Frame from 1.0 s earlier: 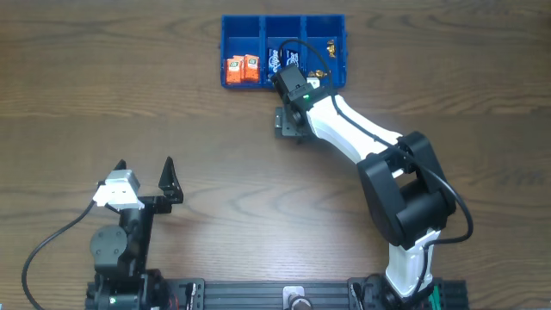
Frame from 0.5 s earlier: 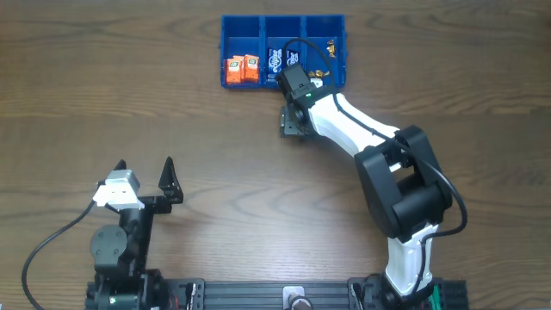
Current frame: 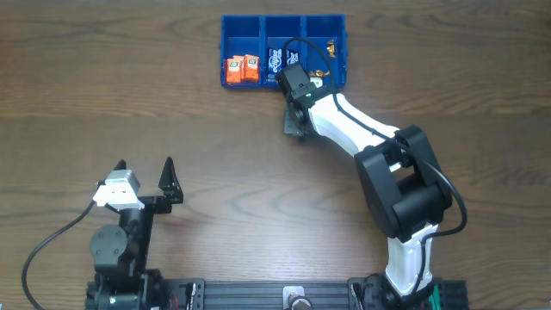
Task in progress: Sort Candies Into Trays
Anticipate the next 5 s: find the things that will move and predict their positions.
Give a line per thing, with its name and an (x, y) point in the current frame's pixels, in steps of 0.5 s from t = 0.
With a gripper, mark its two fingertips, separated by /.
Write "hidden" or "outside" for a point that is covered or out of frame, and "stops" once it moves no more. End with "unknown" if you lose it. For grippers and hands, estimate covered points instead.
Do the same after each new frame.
robot's right gripper: (302, 121)/(308, 121) (324, 32)/(332, 33) (324, 41)/(332, 42) (310, 41)/(353, 43) (442, 113)/(501, 130) (399, 156)/(448, 161) (386, 157)/(432, 160) stops

